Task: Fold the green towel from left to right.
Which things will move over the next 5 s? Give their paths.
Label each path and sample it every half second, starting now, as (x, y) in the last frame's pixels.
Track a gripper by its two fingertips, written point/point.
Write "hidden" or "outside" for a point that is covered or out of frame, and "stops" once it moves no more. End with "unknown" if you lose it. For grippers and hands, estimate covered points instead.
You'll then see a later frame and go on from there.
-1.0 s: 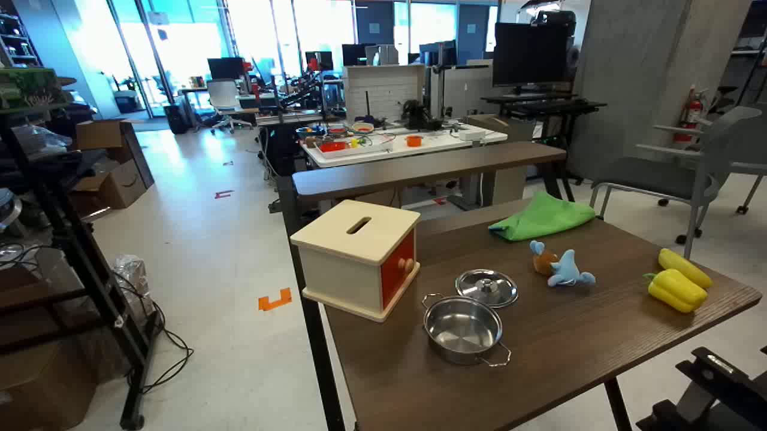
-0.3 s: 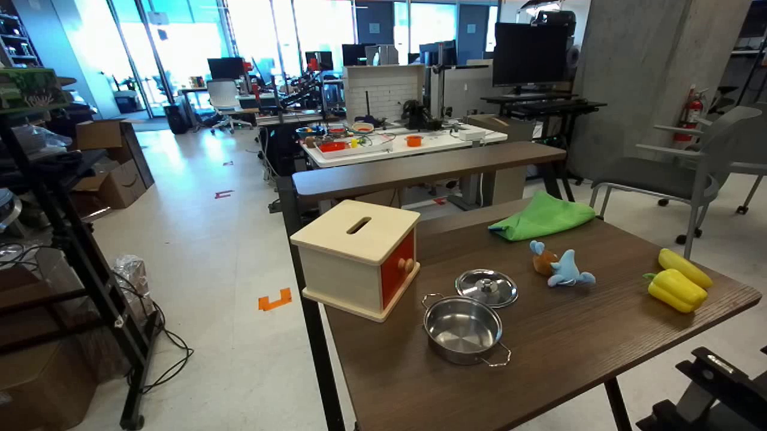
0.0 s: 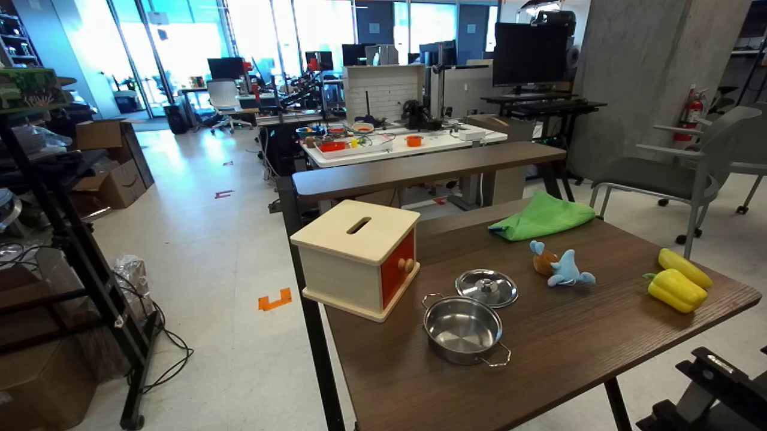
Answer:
green towel: (542, 218) (542, 218) (542, 218) (542, 218) (542, 218) (542, 218) (542, 218) (542, 218) (542, 219) (537, 222) (528, 229)
gripper: outside outside (680, 35)/(610, 34) (610, 120)/(553, 120) (558, 180)/(510, 185) (534, 202)/(491, 209) (525, 214)/(483, 220) (520, 228)/(486, 234) (508, 229)/(499, 231) (496, 233)/(494, 233) (504, 226)/(502, 227)

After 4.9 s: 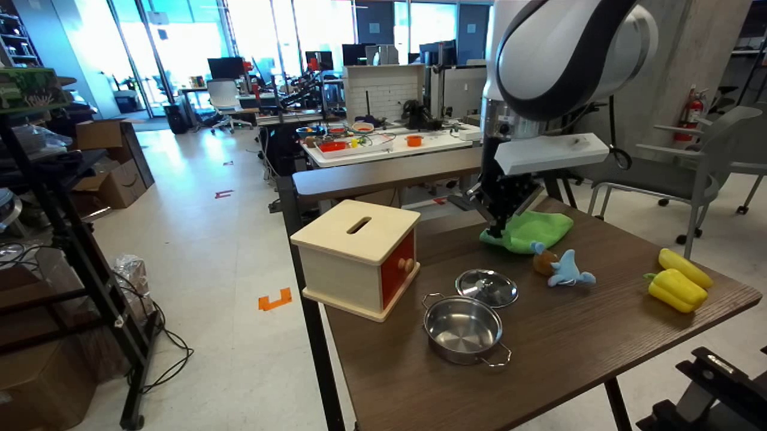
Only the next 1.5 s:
green towel: (527, 231) (531, 223) (541, 228) (550, 233)
blue and brown plush toy: (560, 266) (565, 267) (571, 268) (576, 268)
gripper: (498, 234)/(496, 234) (542, 195)/(540, 195) (588, 200)/(586, 201) (590, 233)/(588, 233)

